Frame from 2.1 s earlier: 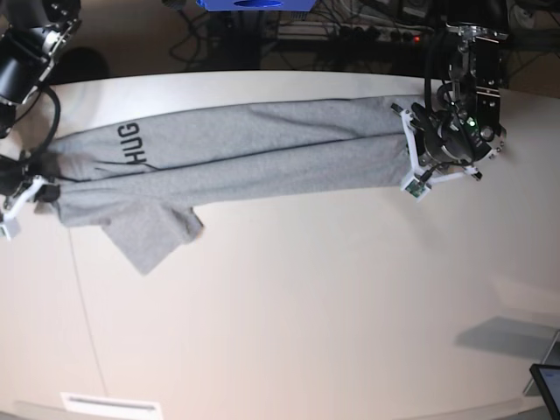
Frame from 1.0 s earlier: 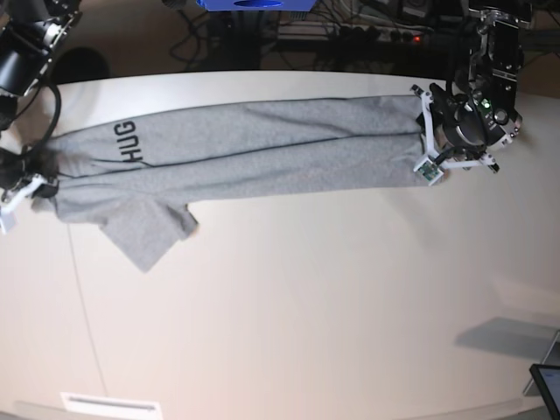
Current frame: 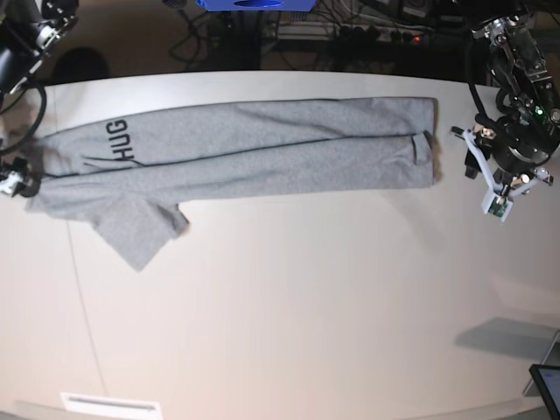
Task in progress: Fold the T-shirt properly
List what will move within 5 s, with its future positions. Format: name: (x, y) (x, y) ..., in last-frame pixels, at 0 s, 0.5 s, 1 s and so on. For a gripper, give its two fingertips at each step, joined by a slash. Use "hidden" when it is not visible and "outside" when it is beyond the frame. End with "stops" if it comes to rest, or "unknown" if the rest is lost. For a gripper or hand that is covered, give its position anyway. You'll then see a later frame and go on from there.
robot's left gripper: (484, 177)/(464, 166) (484, 180)/(463, 171) (479, 177)/(459, 169) (478, 174)/(458, 165) (476, 170)/(456, 162) (473, 165)/(453, 157) (473, 166)/(453, 158) (473, 171)/(453, 163) (466, 169)/(447, 162) (467, 182)/(448, 176) (466, 189)/(448, 183)
robot's right gripper: (32, 192)/(20, 186) outside (92, 273)/(78, 271) (129, 271)/(105, 266) (141, 265)/(118, 259) (141, 256)/(124, 251) (134, 244)/(133, 243) (120, 243)/(119, 243) (100, 234)/(99, 234) (89, 222)/(88, 222) (76, 191)/(75, 191)

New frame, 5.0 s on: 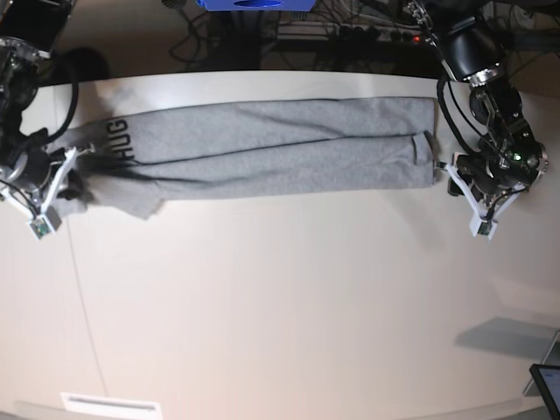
grey T-shirt: (224, 156) (230, 153) (230, 153) (229, 153) (228, 152) (228, 152) (228, 152) (228, 153) (230, 162) (234, 182) (236, 197)
robot's left gripper: (466, 189)/(448, 183) (469, 187)/(451, 181) (470, 185)/(451, 180) (470, 185)/(452, 179) (470, 187)/(452, 181) (439, 214)/(418, 205) (418, 167)/(398, 159) (385, 147)/(366, 138) (394, 154)/(375, 147) (395, 192)/(377, 187) (398, 199)/(380, 193)
robot's right gripper: (76, 191)/(75, 191) (67, 156)/(66, 156) (66, 174)/(65, 175) (62, 170)/(62, 170) (63, 168)/(34, 174) (53, 186)/(19, 191) (55, 175)/(22, 181) (82, 169)/(49, 179) (87, 159)/(57, 164) (92, 192)/(63, 197) (93, 212)/(65, 216)

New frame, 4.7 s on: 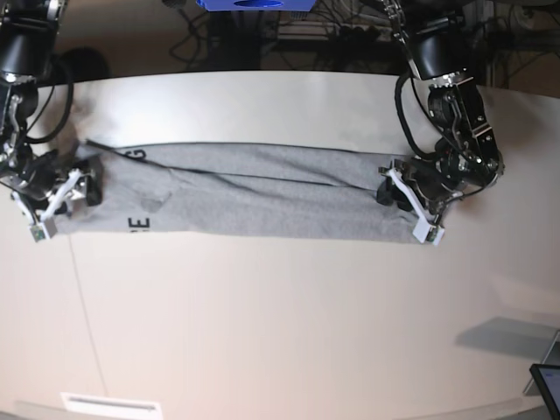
robot's left gripper: (395, 195)/(377, 190) (399, 200)/(381, 195) (408, 196)/(390, 190) (441, 227)/(420, 221) (499, 206)/(478, 203) (494, 197)/(474, 195) (492, 188)/(472, 185) (492, 184)/(472, 181) (487, 176)/(467, 174) (490, 187)/(470, 185) (492, 190)/(473, 189)
robot's right gripper: (95, 201)/(67, 206) (93, 213)/(65, 217) (90, 214)/(60, 221) (75, 237)/(43, 245) (130, 222)/(95, 241) (184, 190)/(152, 215) (203, 194)/(172, 220) (208, 216)/(175, 232) (188, 235)/(155, 240) (176, 220)/(143, 222) (177, 216)/(146, 215)

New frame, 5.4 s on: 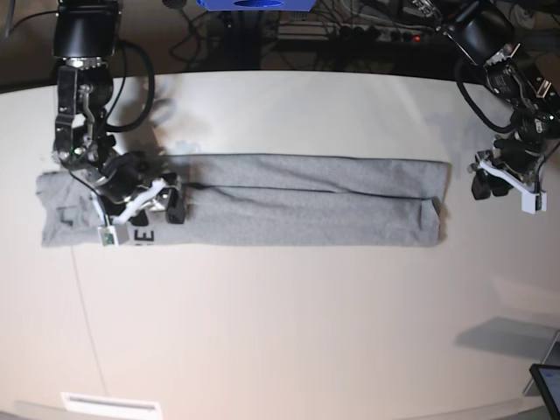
grey T-shirt: (240, 200) (240, 200) (240, 200) (240, 200) (239, 200) (239, 200) (234, 198) (215, 201) (197, 202) (191, 202) (189, 203)
robot's left gripper: (488, 191)/(471, 192) (494, 177)/(469, 184) (454, 203)/(434, 209) (435, 208)/(417, 214) (412, 213)/(394, 218) (411, 205)/(408, 206) (395, 207)/(392, 206) (342, 222)/(339, 220) (277, 211)/(274, 209) (249, 211)/(246, 210) (244, 210)/(241, 209)

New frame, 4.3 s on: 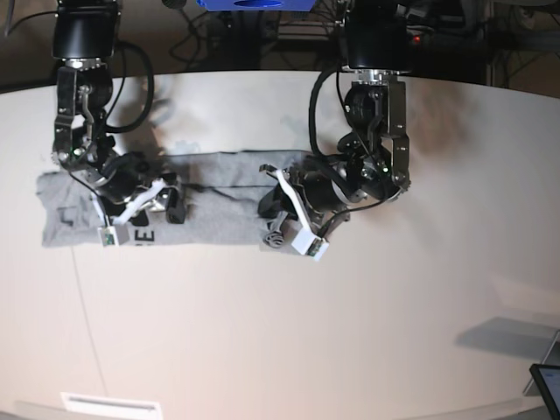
grey T-shirt: (192, 202) (190, 203) (188, 203) (187, 204) (187, 204) (186, 204) (183, 204) (180, 203) (178, 203) (176, 203) (174, 205)
robot's left gripper: (262, 206)/(259, 204) (240, 211)/(238, 209) (251, 220)/(248, 218) (263, 230)/(260, 229) (254, 232)/(252, 231) (254, 236)/(252, 235) (242, 234)/(240, 234) (218, 220)/(216, 221) (214, 217)/(212, 217) (202, 222)/(197, 222) (196, 225)/(185, 225)

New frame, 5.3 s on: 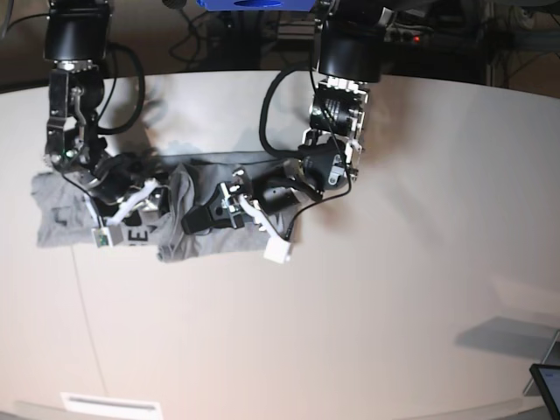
grey T-shirt: (169, 205) (169, 205) (169, 205) (167, 206) (164, 207) (184, 201) (223, 196) (265, 192) stops
robot's left gripper: (198, 223)/(186, 223) (217, 216)/(200, 212) (217, 216)/(197, 203) (247, 215)/(228, 197) (245, 213)/(226, 197) (272, 204)/(255, 186) (318, 203)/(303, 183) (393, 233)/(372, 217) (427, 215)/(405, 200) (470, 212)/(451, 197) (518, 175)/(518, 175)
robot's right gripper: (166, 215)/(135, 216) (166, 216)/(135, 217) (166, 216)/(135, 216) (166, 216)/(135, 217) (165, 218)/(134, 218) (141, 230)/(108, 229) (127, 246)/(94, 246) (107, 254)/(74, 250) (115, 231)/(82, 228) (189, 211)/(153, 220) (162, 210)/(126, 216)

